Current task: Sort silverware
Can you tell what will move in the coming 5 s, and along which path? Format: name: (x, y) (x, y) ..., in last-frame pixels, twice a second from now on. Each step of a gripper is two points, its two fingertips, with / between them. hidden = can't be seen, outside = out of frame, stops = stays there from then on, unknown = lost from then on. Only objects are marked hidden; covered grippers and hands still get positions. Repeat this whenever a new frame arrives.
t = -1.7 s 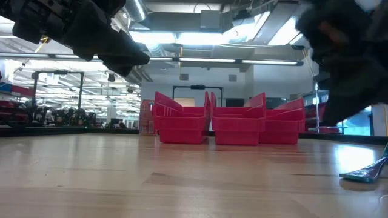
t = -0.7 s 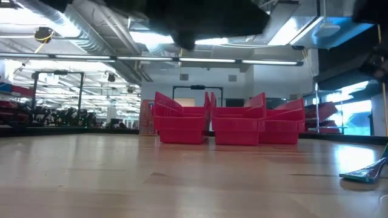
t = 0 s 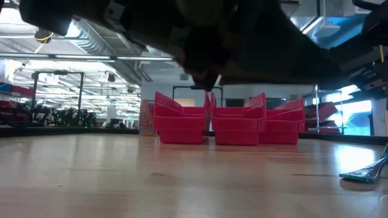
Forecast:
iridescent metal fork: (373, 168) (373, 168) (380, 117) (378, 105) (381, 106) (381, 106) (383, 104) hidden hidden (365, 128) (338, 120)
robot's left gripper: (333, 78)/(333, 78) (336, 64)/(336, 64) (336, 63)/(336, 63) (320, 92)/(325, 87) (335, 73)/outside (331, 65)/outside (298, 69)/outside (304, 86)/(315, 25) (303, 85)/(316, 21) (298, 84)/(313, 19) (298, 82)/(312, 16)

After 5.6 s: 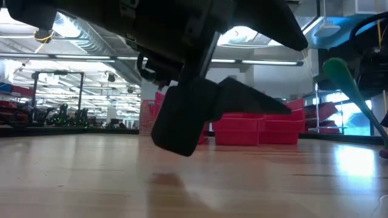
iridescent metal fork: (360, 103) (361, 102) (364, 101) (369, 100) (371, 101) (379, 101) (380, 102) (382, 102) (383, 101) (380, 99) (372, 91)
robot's left gripper: (286, 108)/(302, 47) (302, 101)/(324, 42) (334, 88)/(361, 25) outside (374, 124)/(387, 69) (387, 108)/outside (385, 106)/outside (384, 106)/outside (384, 95)/(385, 92) (382, 94)/(382, 93) (375, 91)/(375, 91)

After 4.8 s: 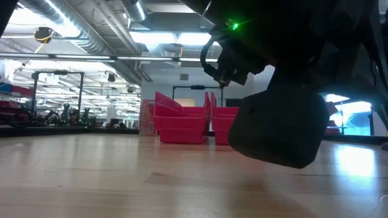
iridescent metal fork: (377, 96) (364, 84) (333, 39) (259, 15) (233, 9) (207, 4) (202, 26) (200, 47) (203, 66) (200, 76) (196, 88)
robot's left gripper: (380, 93)/(380, 93) (363, 80)/(363, 79) (332, 20)/(332, 20) outside outside outside (199, 24)/(199, 24) (200, 44)/(200, 44) (203, 62)/(203, 62) (200, 76)/(200, 76) (197, 80)/(198, 78)
robot's right gripper: outside (370, 44)/(360, 54) outside outside outside outside outside/(335, 1) outside/(338, 3) (348, 3)/(340, 16) (356, 10)/(347, 23) (384, 5)/(368, 20)

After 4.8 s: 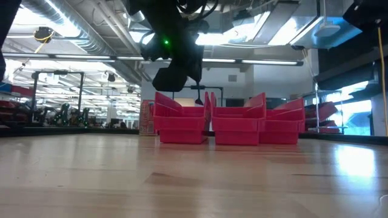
iridescent metal fork: (198, 82) (195, 95) (192, 108) (189, 117) hidden hidden hidden hidden hidden hidden hidden
robot's left gripper: (199, 78)/(199, 78) (196, 82)/(199, 75) (189, 102)/(198, 94) (181, 109)/(194, 102) (179, 106)/(193, 101) (192, 85)/(197, 83) (190, 88)/(190, 88) (189, 106)/(189, 106) (189, 112)/(189, 112) (191, 120)/(191, 120) (196, 53)/(196, 53)
robot's right gripper: (373, 8)/(360, 22) outside outside outside outside outside outside/(351, 1) outside/(336, 5) outside/(334, 7) outside/(334, 9) outside/(316, 9)

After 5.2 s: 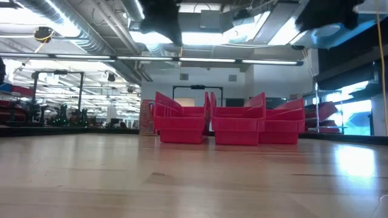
red plastic bin: (276, 123) (276, 123) (276, 123) (276, 123) (278, 123) (286, 122) (292, 121) stops
robot's left gripper: (182, 45)/(182, 45) (193, 23)/(193, 23) (161, 11)/(161, 11) (152, 28)/(152, 28) (154, 31)/(154, 31) (155, 35)/(155, 35) (155, 37)/(155, 37) (155, 37)/(155, 37) (155, 39)/(155, 39) (155, 39)/(155, 39) (153, 26)/(153, 26)
robot's right gripper: (298, 23)/(301, 30) (289, 63)/(297, 66) (271, 93)/(289, 94) (272, 113)/(289, 113) (285, 119)/(292, 118) (290, 117)/(290, 117) (295, 115)/(295, 115) (294, 115)/(294, 115) (293, 116)/(293, 116) (288, 115)/(298, 116) (277, 77)/(293, 76)

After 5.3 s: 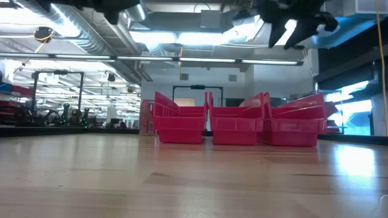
robot's left gripper: (141, 4)/(141, 4) (119, 5)/(119, 5) (110, 18)/(110, 18) (108, 25)/(108, 25) (104, 26)/(104, 26) (100, 19)/(100, 19) (100, 16)/(100, 16) (91, 24)/(91, 24) (79, 10)/(79, 10) (95, 37)/(95, 37) (101, 42)/(101, 42)
robot's right gripper: (272, 47)/(285, 49) (270, 46)/(273, 48) (280, 40)/(280, 40) (294, 38)/(294, 38) (312, 35)/(312, 35) (323, 32)/(323, 32) (322, 38)/(322, 38) (319, 39)/(319, 39) (319, 39)/(319, 39) (316, 43)/(316, 43) (313, 45)/(313, 45)

